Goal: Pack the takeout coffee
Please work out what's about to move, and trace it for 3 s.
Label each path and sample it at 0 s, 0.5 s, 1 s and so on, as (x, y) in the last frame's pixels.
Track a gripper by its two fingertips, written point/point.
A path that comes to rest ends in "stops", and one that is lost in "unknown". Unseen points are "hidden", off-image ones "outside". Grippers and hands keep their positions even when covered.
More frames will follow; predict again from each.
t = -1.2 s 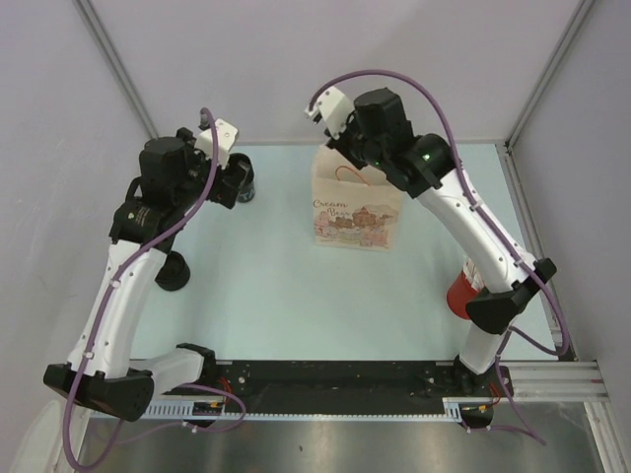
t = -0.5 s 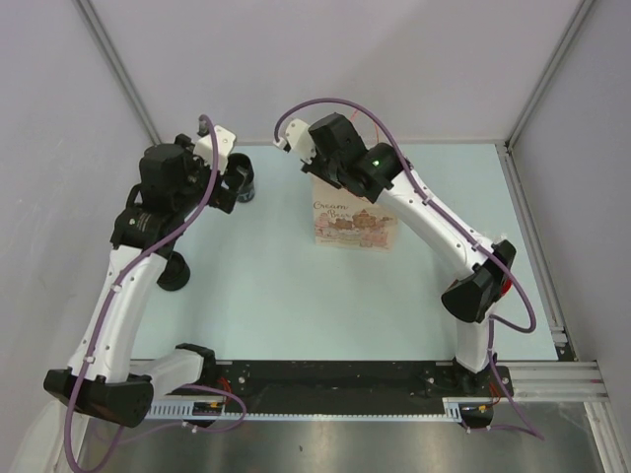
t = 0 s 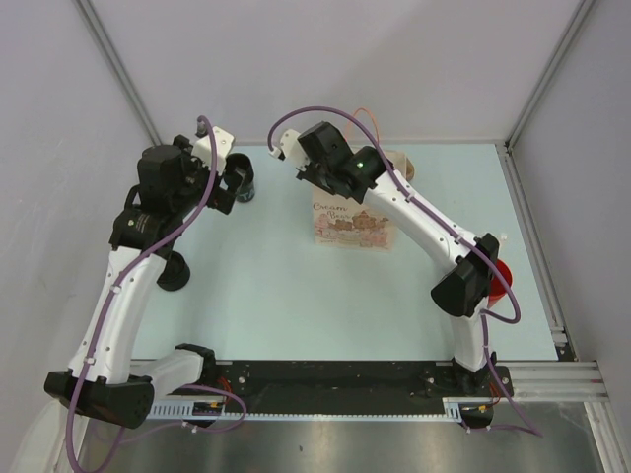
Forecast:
robot's left gripper: (200, 165)/(236, 185) (201, 166)/(237, 186) (203, 167)/(239, 187) (205, 167)/(241, 188) (209, 168)/(243, 189) (218, 164)/(251, 187) (207, 140)/(245, 162)
robot's right gripper: (330, 175)/(330, 175) (327, 180)/(330, 174) (324, 186)/(334, 167) (330, 174)/(353, 140) (356, 151)/(388, 116) (406, 152)/(443, 121) (442, 181)/(487, 153)

